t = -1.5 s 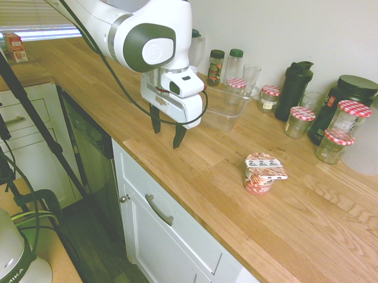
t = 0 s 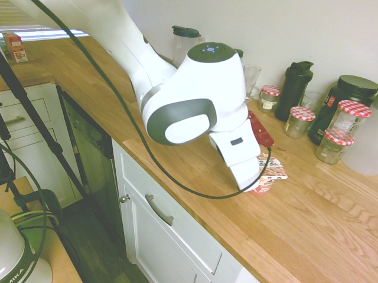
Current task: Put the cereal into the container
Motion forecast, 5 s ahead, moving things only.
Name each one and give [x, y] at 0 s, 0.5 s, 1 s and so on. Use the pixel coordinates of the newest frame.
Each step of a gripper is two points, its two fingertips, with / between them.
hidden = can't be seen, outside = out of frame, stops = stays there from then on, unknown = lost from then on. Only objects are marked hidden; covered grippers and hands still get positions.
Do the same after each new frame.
cereal cup: [262, 174] [268, 175] [272, 171] [275, 171] [271, 156] [259, 117] [221, 78] [218, 88] [219, 99] [222, 107] [219, 107]
gripper: [245, 189]/[232, 164] [271, 186]/[256, 163] [276, 180]/[260, 160] [279, 179]/[263, 159] [278, 175]/[266, 160] [261, 119]/[248, 109] [225, 77]/[215, 74] [220, 85]/[211, 83] [223, 96]/[213, 93] [227, 105]/[217, 101] [224, 106]/[214, 102]

